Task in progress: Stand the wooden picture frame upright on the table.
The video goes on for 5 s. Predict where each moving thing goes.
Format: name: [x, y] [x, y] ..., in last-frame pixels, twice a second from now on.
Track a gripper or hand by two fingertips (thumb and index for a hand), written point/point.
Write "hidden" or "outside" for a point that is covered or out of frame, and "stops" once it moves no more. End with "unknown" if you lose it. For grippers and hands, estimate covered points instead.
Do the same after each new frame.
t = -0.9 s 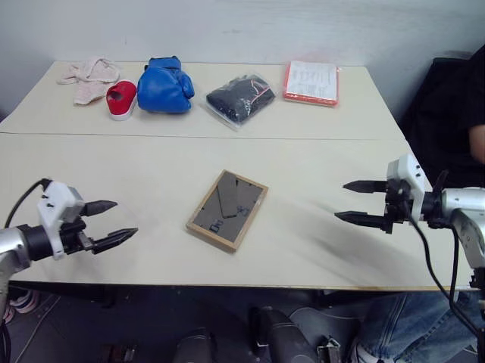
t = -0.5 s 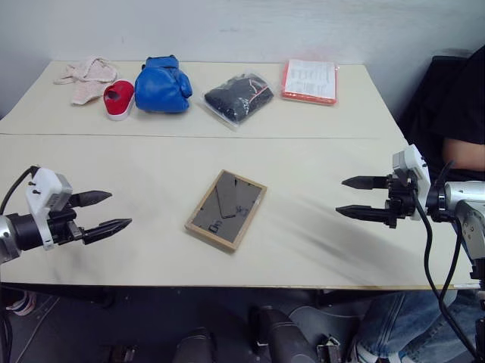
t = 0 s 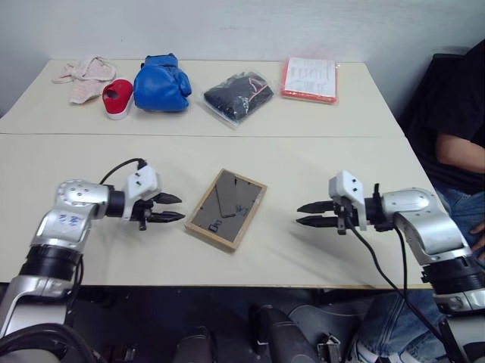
wooden picture frame: [227, 210] [244, 214] [248, 215] [255, 212] [255, 216] [258, 219] [257, 215] [252, 200] [252, 188] [252, 185] [252, 181]
left gripper: [182, 201]/[186, 216] [212, 225]/[212, 230] [209, 229]/[207, 230] [237, 222]/[229, 225] [233, 226]/[228, 229] [234, 231]/[228, 235] [244, 231]/[238, 234] [242, 220]/[238, 223] [241, 211]/[237, 214] [240, 208]/[236, 210] [239, 205]/[235, 207]
right gripper: [296, 209]/[296, 220] [274, 199]/[274, 202] [278, 209]/[278, 210] [281, 211]/[281, 213] [286, 216]/[286, 218] [288, 225]/[288, 227] [283, 227]/[283, 229] [286, 197]/[284, 212] [275, 172]/[272, 194] [274, 166]/[271, 169] [273, 160]/[269, 144]
human hand: [471, 232]/[472, 250] [466, 229]/[465, 247] [464, 228]/[463, 245] [471, 236]/[470, 252] [465, 232]/[465, 248] [467, 233]/[466, 251] [470, 236]/[470, 253] outside outside outside outside

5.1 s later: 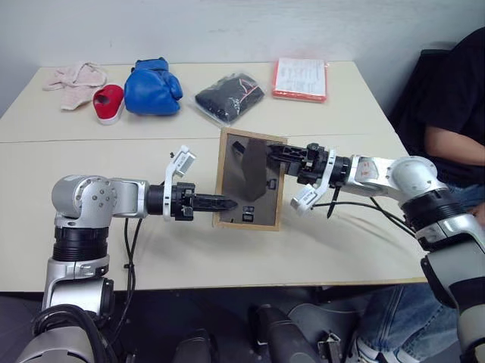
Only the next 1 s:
wooden picture frame: [251, 180] [240, 178] [240, 136]
left gripper: [237, 203]/[233, 206] [167, 170]/[182, 182] [146, 158]/[170, 190]
right gripper: [268, 157]/[268, 149] [259, 155]/[256, 150] [246, 172]/[241, 177]

